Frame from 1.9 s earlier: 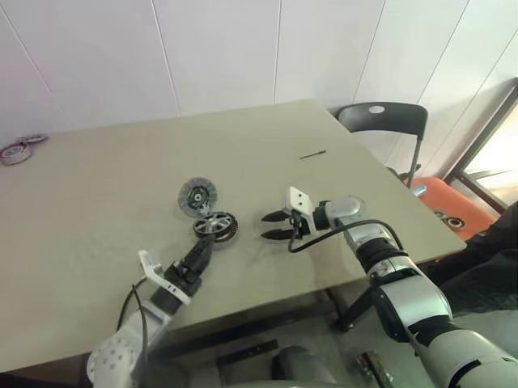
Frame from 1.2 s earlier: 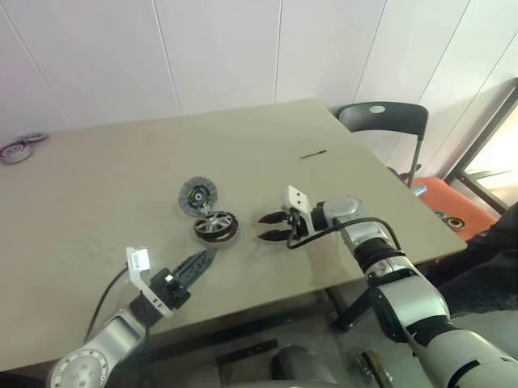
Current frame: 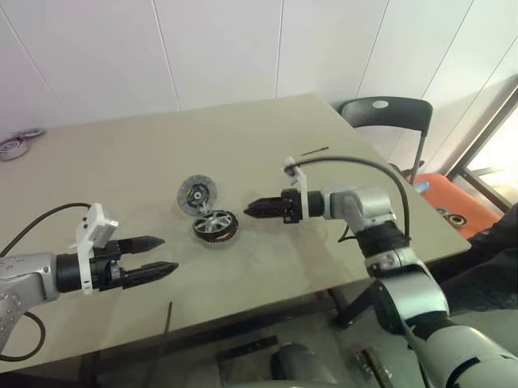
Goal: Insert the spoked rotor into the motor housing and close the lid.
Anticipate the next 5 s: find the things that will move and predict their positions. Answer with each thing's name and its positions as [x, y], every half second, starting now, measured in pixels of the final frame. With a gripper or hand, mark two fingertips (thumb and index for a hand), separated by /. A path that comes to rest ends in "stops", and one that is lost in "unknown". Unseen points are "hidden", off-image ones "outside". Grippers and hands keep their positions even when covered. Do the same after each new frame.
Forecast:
spoked rotor: [214, 224] [213, 224] [213, 224] [215, 224] [213, 224] [213, 225] [214, 225] [211, 231] [219, 261] [258, 282] [247, 281]
right gripper: [247, 205]/[243, 212] [231, 189]/[234, 209] [206, 204]/[219, 222] [221, 217]/[232, 234] [220, 223]/[232, 240] [212, 229]/[226, 245] [205, 222]/[220, 237] [207, 227]/[218, 238] [214, 231]/[218, 235] [217, 217]/[219, 220] [241, 200]/[242, 202]

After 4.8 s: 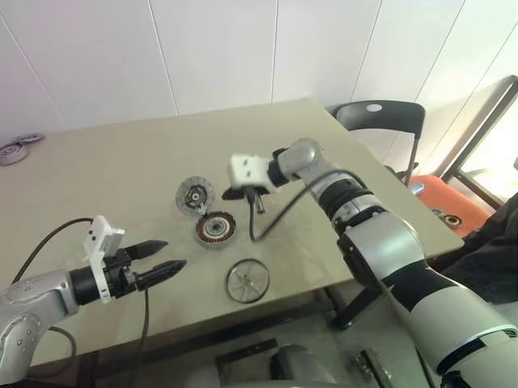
left gripper: [168, 242]/[187, 261] [171, 240]/[189, 257] [182, 250]/[198, 269] [189, 256]/[202, 277] [188, 256]/[202, 276] [188, 259]/[201, 280] [188, 261]/[202, 281] stops
right gripper: [221, 196]/[222, 198] [272, 206]/[272, 209] [287, 231]/[287, 235] [291, 253]/[292, 257] [284, 249]/[284, 252] [278, 255]/[278, 259] [276, 267]/[276, 271] [273, 273]/[273, 277] [272, 274]/[272, 278] [260, 271]/[259, 278] [252, 273]/[250, 279]
human hand: outside outside outside outside outside outside outside [503, 169]/[499, 169] [483, 164]/[478, 166] stops

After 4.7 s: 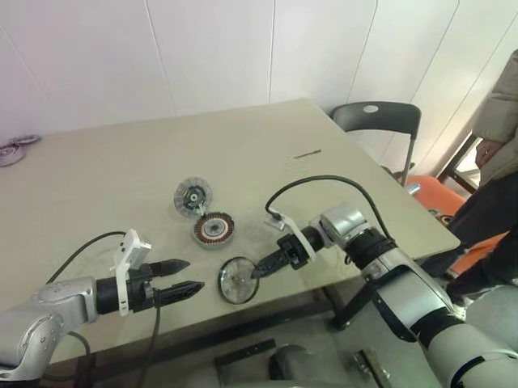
spoked rotor: [239, 280] [239, 280] [236, 273] [234, 259] [228, 242] [228, 221] [224, 200] [228, 188] [210, 221] [199, 222] [201, 223]
left gripper: [190, 264]/[205, 284] [190, 263]/[205, 282] [192, 261]/[206, 282] [192, 259]/[207, 279] [180, 253]/[193, 279] [179, 250]/[192, 278] [175, 242]/[188, 268] [169, 230]/[183, 255] [167, 232]/[180, 256] [163, 237]/[177, 264] [158, 239]/[172, 267]
right gripper: [253, 269]/[251, 277] [251, 275]/[249, 281] [250, 270]/[249, 273] [247, 257]/[247, 260] [242, 242]/[241, 246] [241, 219]/[241, 226] [237, 198]/[236, 207] [238, 188]/[236, 194] [222, 217]/[222, 226] [210, 215]/[213, 225] [212, 216]/[215, 225]
human hand: [482, 164]/[477, 166] [483, 165]/[477, 166] [485, 166]/[479, 168] [487, 167]/[481, 169] [486, 167]/[482, 169] [488, 167]/[483, 169] [489, 167]/[483, 169] [488, 167]/[483, 169] [478, 150]/[471, 167] [503, 102]/[482, 86] outside

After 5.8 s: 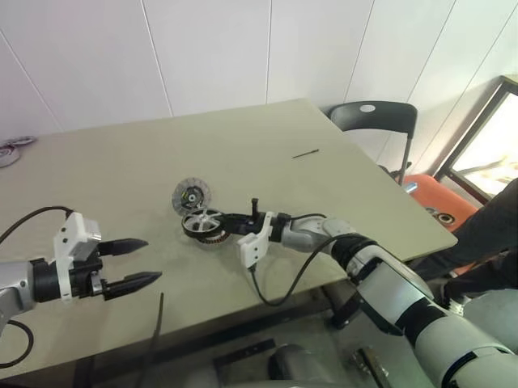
spoked rotor: [204, 223] [206, 221] [209, 222] [209, 224] [209, 225] [212, 225] [210, 226] [210, 228] stops
left gripper: [149, 243]/[163, 273] [143, 237]/[159, 267] [143, 236]/[159, 266] [144, 236]/[161, 265] [146, 235]/[162, 264] [146, 235]/[162, 263] [149, 235]/[165, 263] [152, 235]/[168, 262] [153, 234]/[169, 261] [152, 235]/[168, 261] [150, 236]/[166, 263]
right gripper: [215, 217]/[219, 226] [214, 216]/[219, 225] [217, 216]/[222, 226] [218, 218]/[222, 227] [218, 218]/[223, 228] [217, 214]/[225, 229] [213, 212]/[222, 229] [226, 211]/[234, 228] [230, 197]/[233, 215] [208, 189]/[206, 210] [205, 209]/[205, 221]
human hand: outside outside outside [515, 103]/[498, 94] [513, 166]/[503, 161] [512, 204]/[507, 203] [514, 200]/[509, 200] [516, 196]/[511, 195] stops

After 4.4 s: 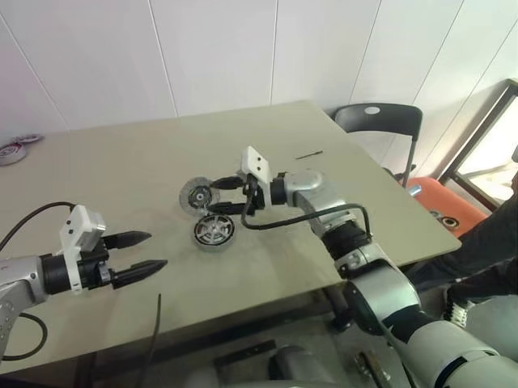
left gripper: [152, 234]/[168, 261] [150, 236]/[166, 263] [148, 238]/[164, 264] [150, 239]/[166, 266] [150, 237]/[167, 263] [152, 233]/[169, 259] [145, 239]/[164, 263] [142, 243]/[163, 268] [142, 245]/[163, 270] [143, 244]/[164, 269] [147, 244]/[168, 269]
right gripper: [209, 185]/[206, 208] [206, 205]/[205, 219] [202, 226]/[204, 230] [206, 235]/[208, 238] [198, 222]/[199, 225] [199, 196]/[200, 199] [209, 191]/[210, 193] [213, 205]/[214, 208] [215, 219]/[216, 222] stops
human hand: [516, 194]/[513, 192] [516, 193]/[512, 192] [516, 192]/[511, 191] [516, 192]/[511, 191] [516, 192]/[511, 190] [509, 192]/[502, 193] [484, 177]/[478, 180] [465, 168]/[459, 171] [455, 163]/[450, 165] stops

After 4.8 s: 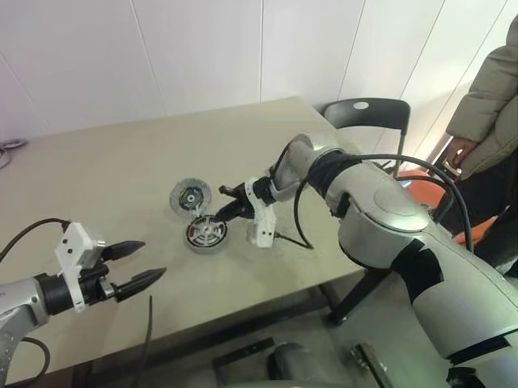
round grey motor lid: [191, 198] [193, 199] [192, 199] [192, 199] [192, 199] [192, 199] [192, 199] [193, 200] [201, 201] [209, 202] [210, 200]
left gripper: [146, 243]/[167, 268] [149, 245]/[170, 270] [151, 247]/[172, 272] [151, 247]/[172, 272] [151, 247]/[172, 272] [149, 250]/[172, 274] [148, 244]/[171, 268] [148, 243]/[171, 268] [152, 241]/[175, 265] [156, 238]/[179, 263] [159, 238]/[180, 262]
right gripper: [214, 217]/[215, 220] [221, 229]/[223, 231] [213, 229]/[217, 232] [208, 223]/[216, 231] [223, 228]/[229, 234] [224, 231]/[231, 237] [223, 233]/[231, 238] [227, 234]/[230, 238] [224, 236]/[228, 239] [222, 237]/[226, 240] [212, 235]/[216, 238]

